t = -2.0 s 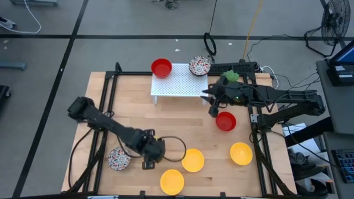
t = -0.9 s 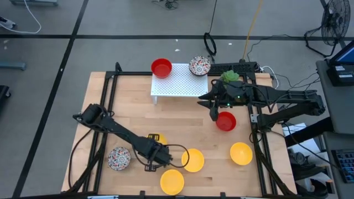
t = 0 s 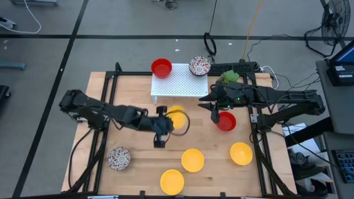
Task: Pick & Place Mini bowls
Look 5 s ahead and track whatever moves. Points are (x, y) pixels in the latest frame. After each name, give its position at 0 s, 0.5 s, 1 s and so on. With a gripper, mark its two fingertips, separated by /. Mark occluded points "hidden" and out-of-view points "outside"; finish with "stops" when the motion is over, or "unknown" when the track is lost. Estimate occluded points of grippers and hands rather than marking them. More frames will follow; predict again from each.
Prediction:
yellow bowl: (175, 117) (179, 85) (179, 81) (178, 83) stops
patterned bowl: (119, 159) (119, 159) (119, 159) (119, 159) (119, 159) (119, 159) (119, 159) (119, 159) (119, 159) (119, 157) (125, 152)
robot's left gripper: (175, 127)/(175, 127) (180, 95)/(180, 95) (181, 92)/(181, 92) (180, 91)/(180, 91) (182, 91)/(183, 96) (161, 126)/(163, 132) (144, 150)/(148, 155) (135, 159)/(140, 163) (125, 159)/(131, 163) (120, 164)/(126, 167) (129, 161)/(130, 162)

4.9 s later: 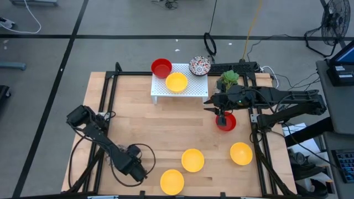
patterned bowl: (119, 156) (145, 138) (171, 122) (174, 121) (175, 121) (175, 121) (176, 121) (182, 121) (193, 114) (204, 76) (201, 64)
robot's left gripper: (125, 163)/(126, 163) (149, 145)/(149, 146) (175, 129)/(176, 130) (177, 129)/(178, 131) (176, 131)/(178, 137) (167, 129)/(169, 133) (165, 134)/(165, 137) (166, 134)/(166, 137) (167, 128)/(167, 133) (169, 118)/(169, 122) (169, 114)/(170, 118)
robot's right gripper: (204, 108)/(204, 104) (203, 114)/(203, 109) (202, 131)/(200, 125) (200, 131)/(199, 124) (194, 134)/(193, 125) (184, 132)/(183, 125) (181, 132)/(180, 126) (182, 130)/(182, 130) (194, 130)/(194, 130) (200, 83)/(200, 83) (196, 72)/(196, 72)

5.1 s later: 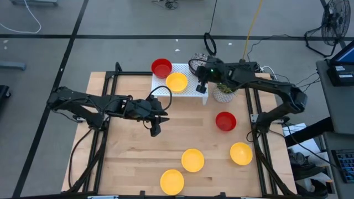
robot's right gripper: (195, 72)/(195, 72) (196, 69)/(196, 69) (196, 69)/(196, 68) (196, 69)/(197, 69) (196, 69)/(196, 68) (196, 69)/(197, 68) (195, 69)/(197, 64) (207, 83)/(209, 79) (216, 120)/(217, 115) (221, 131)/(222, 125) (223, 130)/(224, 124)

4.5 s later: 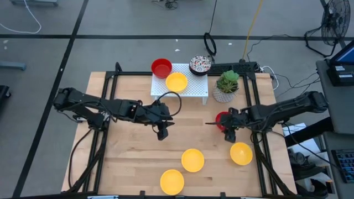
red bowl: (226, 121) (221, 125) (217, 129) (213, 133) (207, 136) (200, 139) (192, 144) (187, 147) (185, 134) (179, 101) (166, 68)
robot's left gripper: (174, 119)/(175, 123) (174, 119)/(175, 123) (174, 116)/(176, 120) (177, 118)/(178, 123) (186, 122)/(186, 133) (190, 130)/(187, 141) (185, 142)/(180, 153) (179, 155)/(179, 156) (180, 150)/(180, 150) (182, 110)/(182, 110) (172, 76)/(172, 76)
robot's right gripper: (221, 131)/(222, 125) (223, 130)/(224, 124) (219, 135)/(219, 135) (213, 142)/(213, 142) (210, 145)/(210, 145) (204, 149)/(204, 149) (196, 153)/(196, 153) (195, 152)/(194, 151) (206, 149)/(200, 140) (215, 135)/(212, 128) (213, 130)/(212, 122)

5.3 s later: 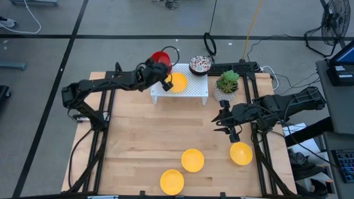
yellow bowl: (241, 154) (241, 154) (241, 154) (241, 154) (241, 154) (240, 153) (233, 148) (227, 143) (226, 142) (225, 142) (221, 141)
robot's left gripper: (168, 69)/(168, 70) (166, 70)/(166, 70) (165, 69)/(167, 71) (172, 70)/(176, 76) (181, 89)/(183, 95) (182, 97)/(184, 103) stops
robot's right gripper: (213, 130)/(212, 122) (213, 130)/(211, 123) (212, 132)/(211, 125) (228, 145)/(227, 138) (233, 166)/(233, 161) (231, 163)/(232, 157) (230, 156)/(230, 153) (228, 155)/(228, 155) (227, 155)/(227, 153) (227, 157)/(226, 151) (225, 152)/(225, 152)

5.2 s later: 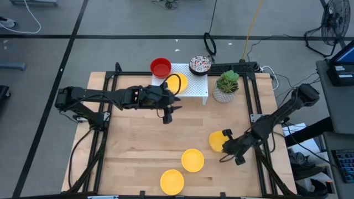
yellow bowl: (219, 141) (203, 134) (196, 127) (189, 119) (187, 119) (185, 100) (183, 86) (180, 83) (177, 81) stops
robot's left gripper: (181, 100)/(182, 107) (187, 116)/(186, 122) (189, 116)/(188, 123) (187, 121)/(185, 128) (183, 129)/(183, 129) (185, 115)/(185, 115) (183, 87)/(183, 88) (179, 86)/(179, 86) (179, 84)/(179, 86) (182, 84)/(183, 91) (182, 103)/(183, 111)
robot's right gripper: (222, 152)/(222, 152) (207, 142)/(207, 142) (202, 131)/(202, 131) (193, 129)/(193, 129) (192, 129)/(191, 127) (201, 120)/(199, 113) (210, 120)/(209, 113) (210, 120)/(209, 113) (210, 120)/(209, 113) (208, 124)/(206, 118) (208, 155)/(205, 150)

